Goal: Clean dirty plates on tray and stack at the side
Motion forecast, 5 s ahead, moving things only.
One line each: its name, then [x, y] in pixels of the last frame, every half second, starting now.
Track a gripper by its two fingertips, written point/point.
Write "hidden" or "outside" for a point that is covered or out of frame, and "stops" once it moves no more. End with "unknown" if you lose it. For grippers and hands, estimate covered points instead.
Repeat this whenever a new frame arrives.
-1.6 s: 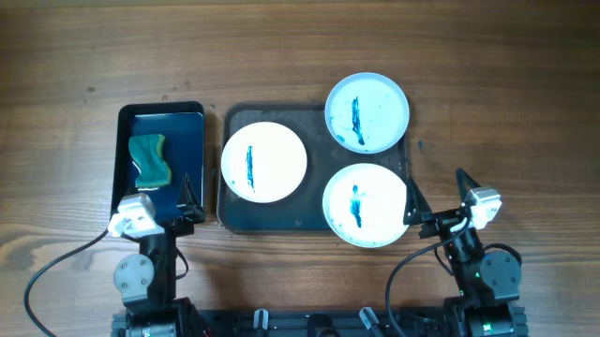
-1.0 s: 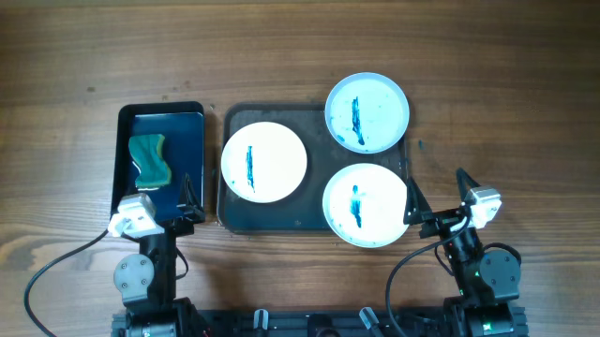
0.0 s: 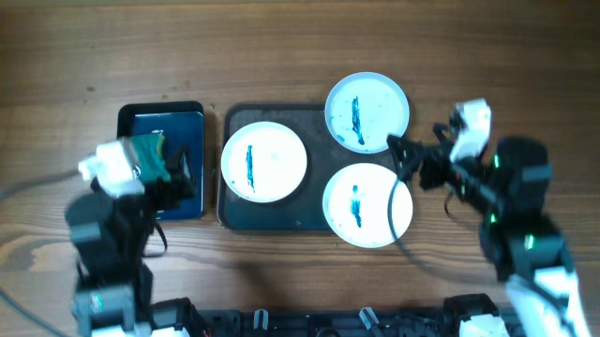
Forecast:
robot's left gripper: [133, 153]/[183, 144] [162, 138]/[202, 123] [172, 151]/[211, 133] [180, 160]/[225, 145] [181, 161]/[225, 146] [156, 167]/[189, 150] [148, 161]/[171, 148] [143, 160]/[165, 149] [140, 165]/[162, 156] [155, 164]/[155, 164] [166, 155]/[166, 155]
robot's right gripper: [388, 133]/[431, 124] [364, 113]/[400, 115] [300, 145]/[329, 139] [302, 153]/[317, 151] [301, 154]/[308, 154] [303, 156]/[303, 156] stops

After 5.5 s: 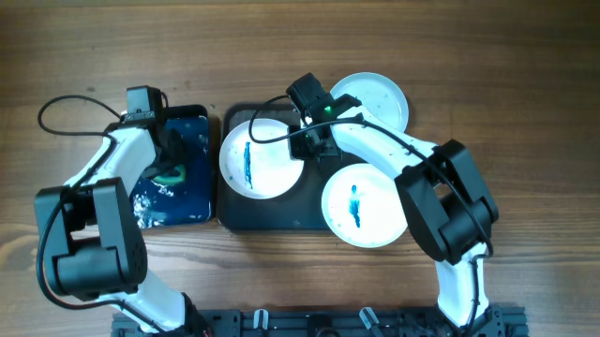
green and yellow sponge: [166, 168] [204, 163] [242, 157] [255, 157] [262, 158] [269, 159] [251, 164] [278, 160] [251, 159] [264, 146] [225, 128]
white plate with blue smear: [262, 159] [267, 156] [272, 152] [272, 151] [270, 151] [269, 151] [263, 157] [266, 146] [265, 151] stops
robot's left gripper: [168, 161]/[168, 161] [176, 131]/[176, 131] [247, 144]/[247, 144] [274, 151]/[274, 151] [255, 156]/[255, 156] [276, 150]/[276, 150] [253, 163]/[253, 163] [281, 149]/[281, 149] [256, 150]/[256, 150] [281, 136]/[281, 136] [230, 123]/[230, 123]
robot's right gripper: [301, 152]/[301, 152] [299, 150]/[299, 150] [312, 149]/[312, 149] [316, 146]/[316, 146] [302, 152]/[302, 153] stops

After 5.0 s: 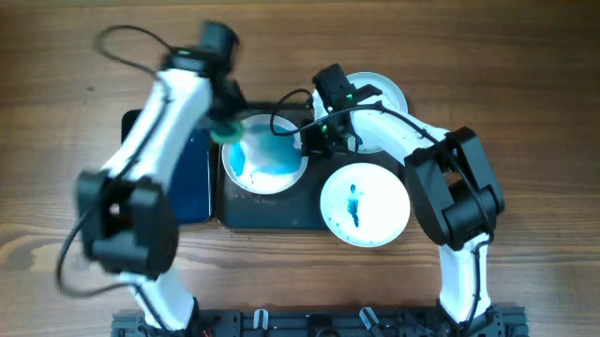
green and yellow sponge: [225, 128] [211, 111] [211, 111] [212, 110] [213, 109] [214, 108] [218, 109] [234, 126] [255, 151] [271, 133] [268, 135]
white plate with blue smear: [264, 154] [295, 154] [300, 113] [287, 131] [273, 149] [265, 159] [266, 155] [267, 146] [269, 142] stops
robot's left gripper: [230, 123]/[230, 123] [208, 101]/[208, 100] [208, 100]/[208, 99] [208, 101]/[209, 101] [211, 99]/[211, 99] [211, 97]/[211, 97] [211, 96]/[211, 96] [245, 128]/[245, 128] [256, 139]/[256, 139] [272, 130]/[272, 130] [239, 133]/[240, 133]
robot's right gripper: [304, 153]/[305, 153] [330, 136]/[331, 136] [332, 113]/[332, 112] [337, 106]/[338, 106] [309, 152]/[310, 152] [302, 141]/[319, 139] [300, 144]/[302, 143] [308, 147]/[308, 147] stops

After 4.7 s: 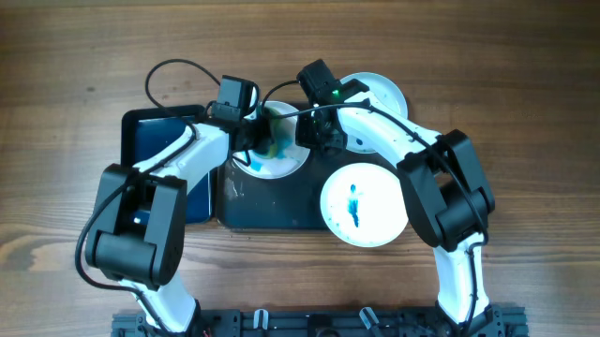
green and yellow sponge: [265, 137] [270, 135] [259, 127] [216, 110] [216, 110] [217, 111] [218, 113] [218, 113] [223, 110] [231, 104] [235, 104]
white plate with blue smear: [270, 139] [269, 140] [275, 139] [292, 126] [294, 103] [300, 109] [362, 106] [455, 115] [462, 145] stops
robot's left gripper: [263, 132]/[263, 132] [259, 143]/[259, 143] [242, 104]/[242, 104] [214, 101]/[214, 101] [214, 101]/[214, 101] [214, 104]/[214, 104] [218, 106]/[219, 106] [217, 106]/[217, 106] [216, 103]/[216, 103] [232, 98]/[232, 98] [232, 96]/[232, 96]
robot's right gripper: [310, 144]/[310, 144] [309, 143]/[310, 143] [307, 144]/[307, 144] [335, 109]/[336, 109] [326, 94]/[326, 94] [323, 119]/[323, 119] [413, 101]/[413, 101] [507, 143]/[507, 144] [486, 165]/[497, 174] [408, 184]/[425, 188] [405, 207]/[413, 209]

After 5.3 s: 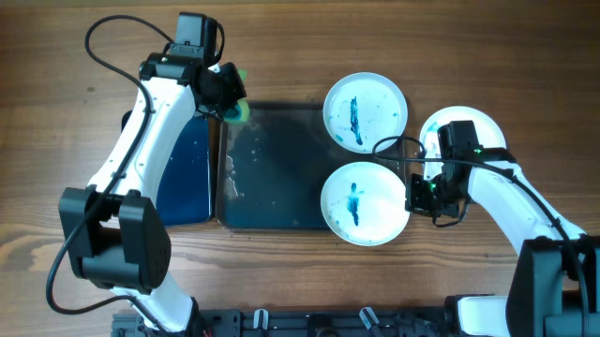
green and yellow sponge: [235, 104] [235, 104] [235, 108] [234, 118] [239, 128] [256, 162] [278, 164] [286, 154] [287, 154] [289, 154] [284, 157]
white plate with blue smear: [365, 203] [315, 189] [276, 161] [273, 163] [268, 161] stops
robot's left gripper: [232, 96]/[232, 96] [232, 96]/[232, 96] [232, 99]/[232, 99] [232, 112]/[232, 112] [237, 117]/[237, 117] [258, 163]/[258, 163] [266, 151]/[266, 151] [286, 149]/[286, 149] [243, 165]/[243, 165] [287, 154]/[287, 154] [257, 166]/[258, 166]
robot's right gripper: [408, 208]/[408, 208] [353, 183]/[354, 183] [316, 162]/[319, 162] [307, 153]/[320, 154] [307, 156]/[307, 156] stops

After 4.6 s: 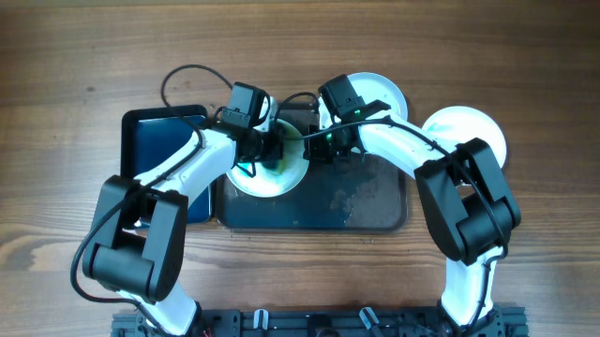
green and yellow sponge: [277, 151] [285, 158] [271, 151] [239, 131] [232, 124] [233, 122] stops
white plate with blue smear: [267, 158] [267, 158] [272, 158] [282, 159] [304, 128] [340, 103] [397, 113] [454, 124] [476, 133] [469, 139] [463, 145]
robot's left gripper: [277, 148]/[278, 148] [268, 170]/[269, 170] [240, 145]/[240, 145] [231, 126]/[231, 126] [230, 115]/[230, 115] [230, 116]/[230, 115] [230, 117]/[230, 117] [230, 114]/[231, 114] stops
robot's right gripper: [306, 156]/[306, 156] [306, 156]/[306, 156] [306, 156]/[306, 156] [318, 159]/[318, 159] [351, 119]/[352, 119] [349, 103]/[350, 103] [354, 125]/[354, 125] [505, 134]/[505, 134] [502, 157]/[511, 166] [441, 83]/[461, 89] [395, 108]/[405, 108]

